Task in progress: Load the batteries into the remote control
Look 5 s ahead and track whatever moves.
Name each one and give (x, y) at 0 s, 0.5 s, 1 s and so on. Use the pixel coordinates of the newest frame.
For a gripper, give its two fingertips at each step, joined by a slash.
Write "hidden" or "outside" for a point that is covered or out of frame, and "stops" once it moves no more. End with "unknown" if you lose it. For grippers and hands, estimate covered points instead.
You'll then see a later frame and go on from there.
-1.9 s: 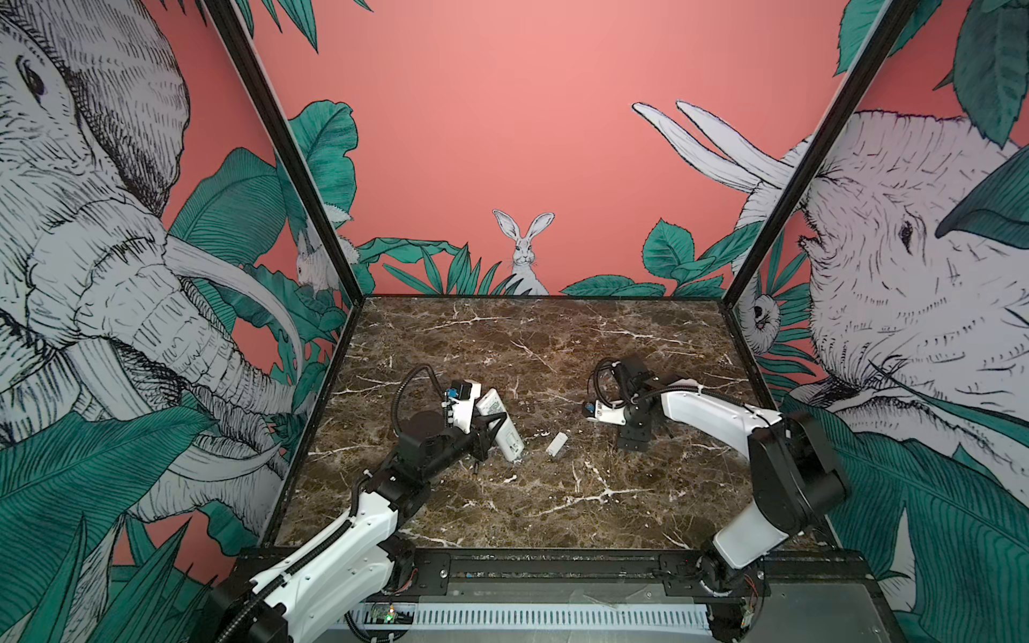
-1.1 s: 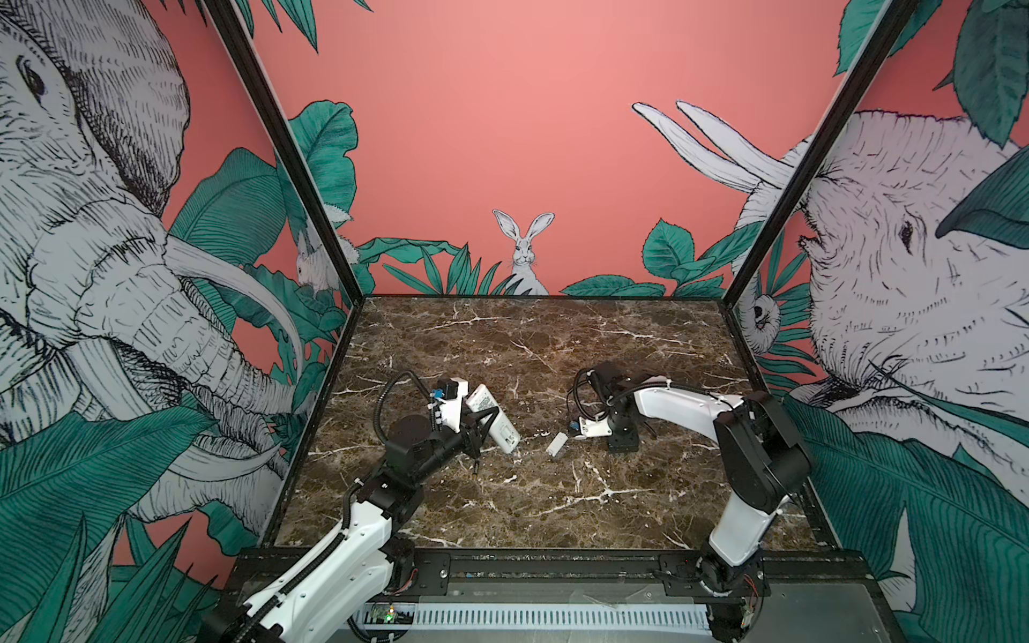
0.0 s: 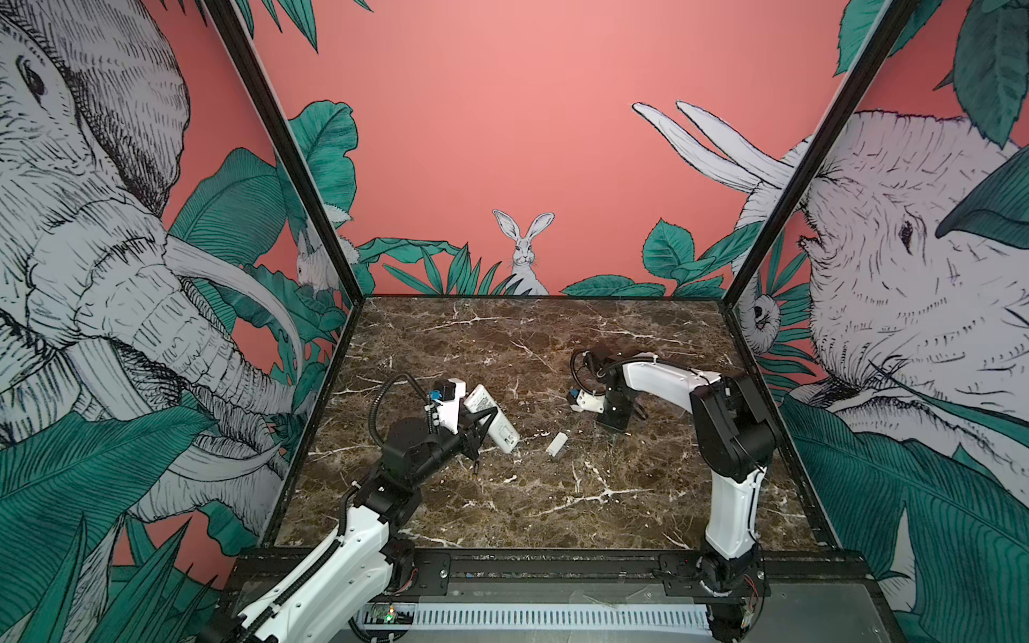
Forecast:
small black battery: (613, 445) (613, 445) (613, 445) (613, 445) hidden hidden hidden hidden (579, 440) (550, 442) (531, 437)
robot's right gripper: (611, 432)/(613, 427) (617, 437)/(626, 424) (618, 435)/(623, 429) (609, 435)/(616, 433) (608, 441)/(621, 439) (609, 444)/(615, 442) (609, 444)/(615, 442) (613, 447)/(616, 446) (595, 447)/(597, 446) (558, 458)/(559, 457) (533, 449)/(535, 447)

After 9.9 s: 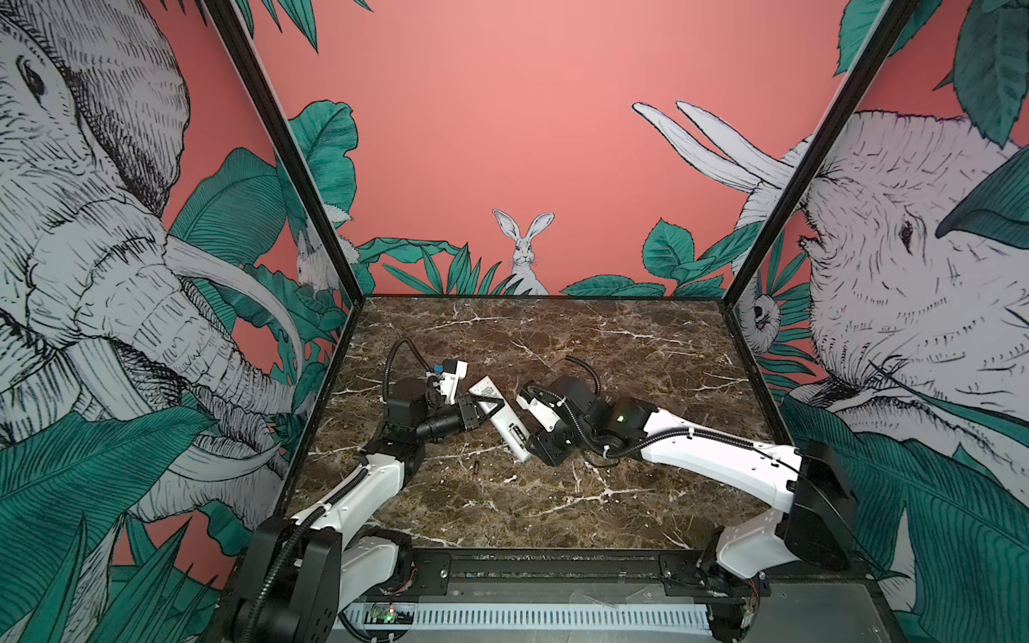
white remote control: (502, 418) (506, 421) (506, 422) (494, 418) (445, 414) (414, 420) (409, 420) (416, 418) (444, 411) (461, 404) (465, 403)
small black battery: (516, 434) (519, 439) (519, 440) (506, 436) (479, 426) hidden hidden hidden (466, 426) (472, 423) (474, 422)
robot's left gripper: (501, 407)/(503, 406) (507, 409)/(509, 408) (507, 408)/(508, 408) (501, 404)/(504, 403) (444, 402)/(450, 402) (409, 406)/(416, 406) (406, 405)/(414, 405) (414, 405)/(422, 405) (447, 395)/(453, 397) (464, 389)/(469, 390) (464, 389)/(469, 390)
robot's right gripper: (526, 448)/(539, 435) (524, 446)/(536, 434) (524, 443)/(529, 437) (518, 447)/(531, 434) (497, 463)/(511, 451) (462, 484)/(477, 474) (463, 473)/(478, 465) (475, 471)/(482, 466) (519, 464)/(523, 461) (538, 481)/(540, 478) (553, 490)/(553, 485)

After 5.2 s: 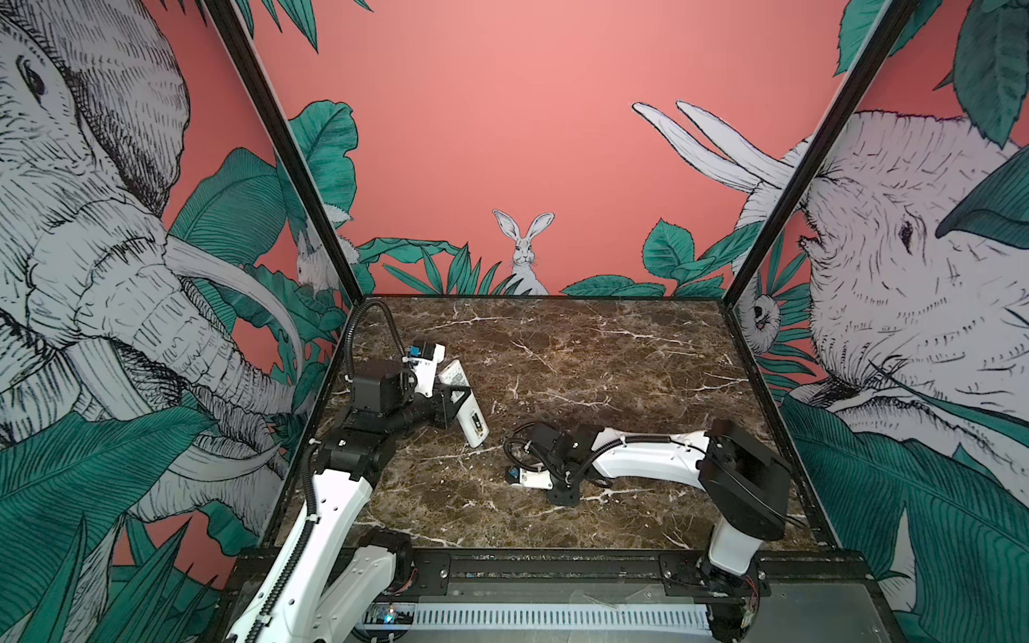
robot's right gripper: (552, 494)/(552, 488) (543, 498)/(541, 492) (538, 500)/(534, 487) (536, 509)/(551, 464) (505, 479)/(544, 464) (512, 499)/(554, 510) (525, 497)/(555, 518) (525, 487)/(544, 504) (528, 490)/(539, 501) (538, 489)/(543, 494) (541, 477)/(543, 478)

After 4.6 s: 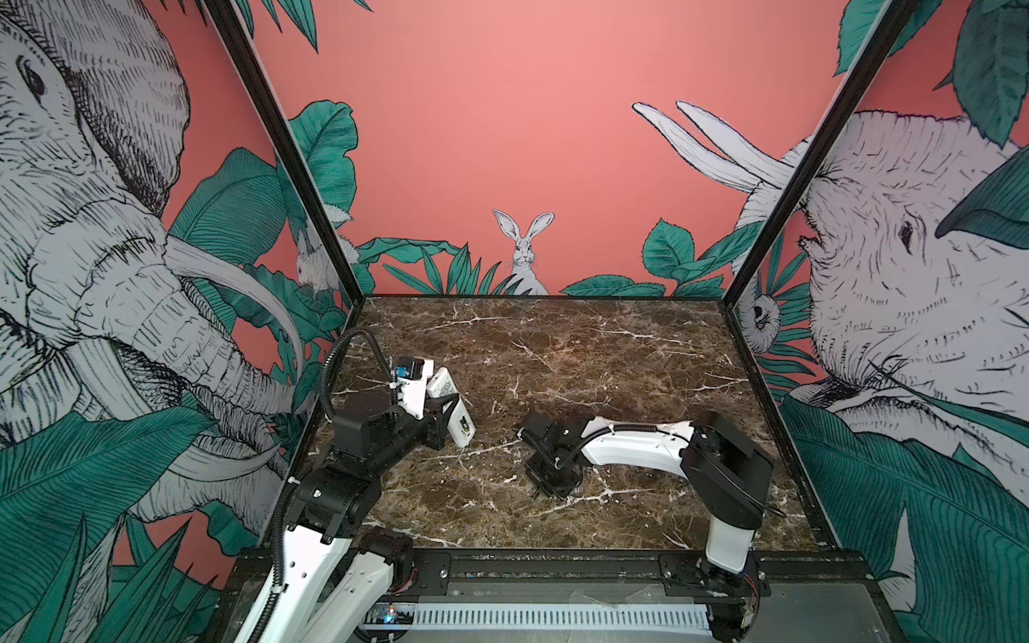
white remote control: (450, 407) (452, 406) (455, 405) (460, 404) (461, 401) (462, 398) (464, 396) (471, 397) (490, 406) (513, 418) (519, 424)
small black battery: (463, 426) (464, 425) (466, 424) (469, 423) (470, 420) (471, 417) (473, 414) (481, 416) (500, 425) (524, 437) (531, 444)
robot's left gripper: (453, 395)/(459, 397) (453, 394)/(460, 397) (459, 390)/(466, 392) (462, 389)/(468, 391) (462, 387)/(469, 389) (463, 385)/(469, 386) (464, 382)/(471, 384) (468, 381)/(474, 383) (495, 397)/(499, 397) (511, 405)/(513, 405) (519, 410)/(521, 410)
robot's right gripper: (540, 487)/(544, 491) (543, 477)/(545, 477) (572, 483)/(574, 482) (574, 481)/(591, 470) (563, 462)/(600, 443) (589, 466)/(603, 462) (585, 466)/(593, 464) (590, 466)/(593, 465) (571, 437)/(574, 435) (537, 428)/(540, 425) (522, 437)/(524, 434)

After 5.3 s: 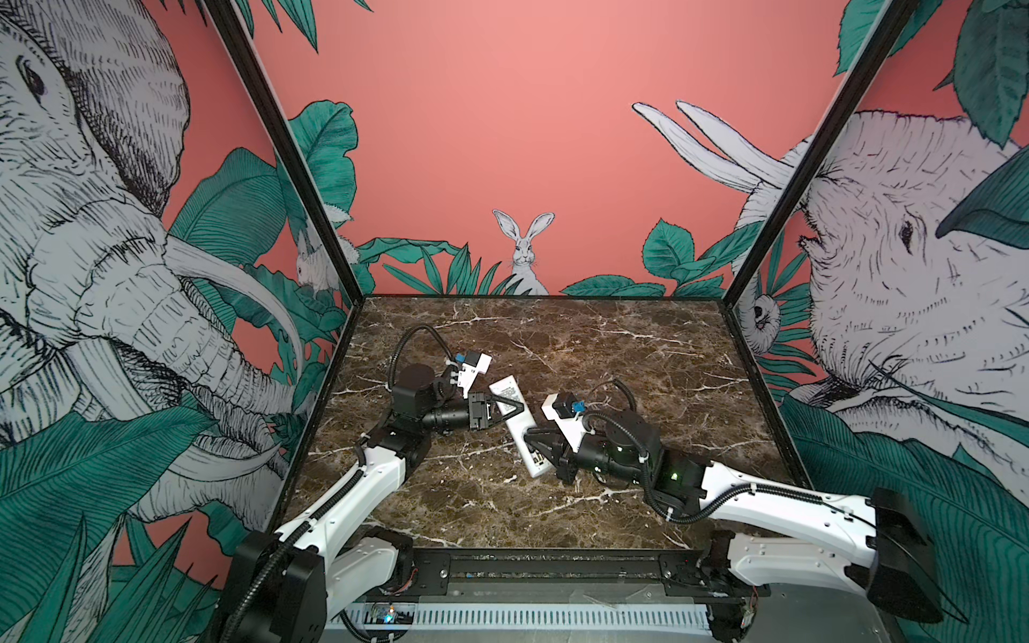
white remote control: (521, 426) (519, 424) (516, 420) (515, 418) (510, 419) (506, 418) (503, 417) (499, 415) (496, 412) (499, 408) (510, 420)
small black battery: (532, 445) (531, 444) (528, 439) (526, 437) (521, 439) (517, 438) (514, 436) (512, 434) (509, 432) (510, 428) (519, 444)
robot's left gripper: (520, 412)/(522, 412) (519, 410)/(520, 410) (517, 406)/(518, 405) (514, 403)/(516, 403) (510, 405)/(512, 404) (507, 404)/(509, 403) (505, 402)/(507, 402) (501, 401)/(504, 401) (497, 398)/(500, 397) (497, 396)/(500, 396) (512, 408)/(513, 409)
robot's right gripper: (524, 438)/(526, 434) (524, 443)/(526, 439) (526, 445)/(530, 439) (529, 443)/(537, 432) (521, 435)/(528, 425) (517, 435)/(523, 428) (512, 433)/(516, 429) (511, 431)/(512, 429) (508, 428)/(509, 428) (514, 434)/(518, 430) (539, 447)/(557, 425)

